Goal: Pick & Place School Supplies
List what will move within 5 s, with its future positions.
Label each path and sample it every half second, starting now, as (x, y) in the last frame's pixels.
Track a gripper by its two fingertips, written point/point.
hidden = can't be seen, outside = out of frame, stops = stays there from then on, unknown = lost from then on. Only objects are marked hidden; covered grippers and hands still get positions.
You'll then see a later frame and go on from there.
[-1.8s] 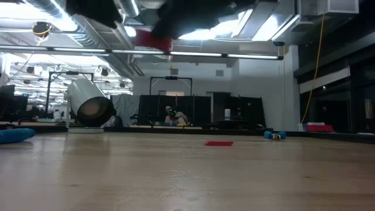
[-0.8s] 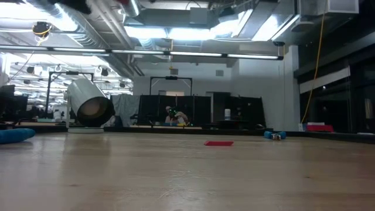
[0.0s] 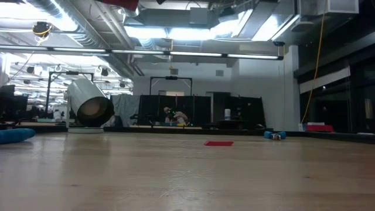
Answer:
flat red plastic piece: (219, 144) (219, 144) (219, 144) (219, 144) (219, 144) (219, 144) (219, 144) (219, 144) (219, 144) (217, 135) (212, 115)
robot's left gripper: outside (110, 4)/outside outside (96, 10)/(96, 9) outside outside (30, 43)/(1, 31) (43, 44)/(23, 35) stops
robot's right gripper: outside outside outside outside (159, 23)/(156, 29) (175, 35)/(171, 42) (223, 124)/(219, 124) (221, 136)/(218, 137) (224, 144)/(220, 143) (219, 144)/(216, 144) (218, 145)/(215, 144)

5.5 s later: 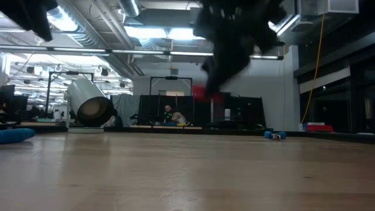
blue-handled tool: (13, 136) (13, 136) (13, 136) (13, 136) (13, 136) (13, 136) (13, 136) (13, 136) (14, 136) (19, 136) (24, 135)
robot's left gripper: (48, 42)/(30, 32) outside outside outside outside (135, 20)/(135, 19) outside outside (11, 86)/(22, 81) (3, 122)/(21, 120) (20, 143)/(32, 143)
robot's right gripper: (208, 104)/(207, 104) outside outside outside outside (183, 5)/(187, 16) (194, 16)/(196, 26) (207, 24)/(207, 34) (209, 29)/(210, 38) stops

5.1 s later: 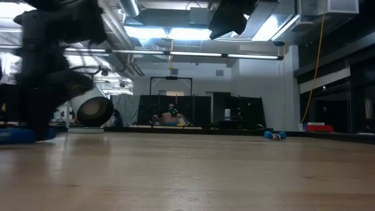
blue-handled tool: (25, 135) hidden hidden hidden hidden hidden hidden (334, 8) hidden hidden hidden
robot's left gripper: (33, 141)/(39, 141) outside outside outside outside outside outside (135, 64)/(135, 59) (138, 62)/(138, 60) (143, 59)/(143, 56) (142, 56)/(142, 53)
robot's right gripper: (211, 30)/(211, 38) outside/(225, 9) outside outside outside outside outside (292, 7)/(291, 13) outside outside outside

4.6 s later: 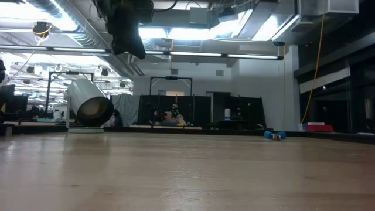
blue-handled metal hole punch: (275, 135) (275, 135) (275, 135) (275, 135) (275, 135) (274, 135) (274, 135) (273, 135) (269, 129) (278, 106) (324, 65)
robot's left gripper: (143, 58)/(143, 55) (142, 56)/(142, 53) (147, 57)/(148, 54) (156, 52)/(157, 49) (148, 51)/(148, 49) (131, 28)/(129, 24) (113, 43)/(112, 42) (100, 57)/(99, 56) (99, 62)/(99, 61) stops
robot's right gripper: outside outside (297, 52)/(309, 57) (279, 90)/(289, 92) (275, 119)/(287, 120) (283, 131)/(296, 131) (279, 130)/(291, 131) (272, 136)/(284, 137) (277, 142)/(281, 142) (258, 105)/(261, 106) (316, 79)/(316, 84)

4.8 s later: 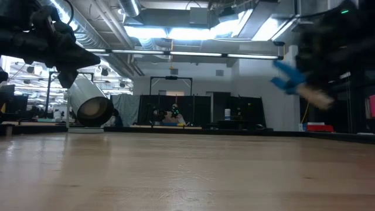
blue-handled metal hole punch: (300, 86) (360, 34) hidden hidden hidden hidden hidden hidden hidden hidden hidden
pink plastic bin: (373, 107) (373, 107) (373, 107) (373, 107) (363, 112) (349, 121) (337, 128) (343, 128) (360, 125) (372, 107) (374, 104)
robot's right gripper: (281, 91)/(282, 94) (373, 37)/(371, 44) outside outside outside (309, 40)/(294, 58) (282, 103)/(281, 109) (333, 134)/(332, 134) (370, 123)/(370, 123) outside outside

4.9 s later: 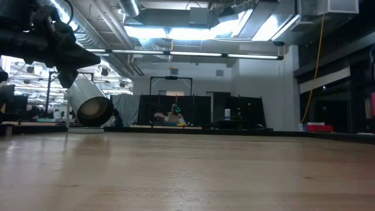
robot's right gripper: outside outside (348, 84)/(348, 84) (307, 49)/(306, 49) (285, 44)/(285, 44) (303, 60)/(303, 60) (317, 54)/(317, 54) (335, 13)/(335, 13) (315, 20)/(315, 20) (307, 39)/(307, 39) (291, 55)/(289, 57)

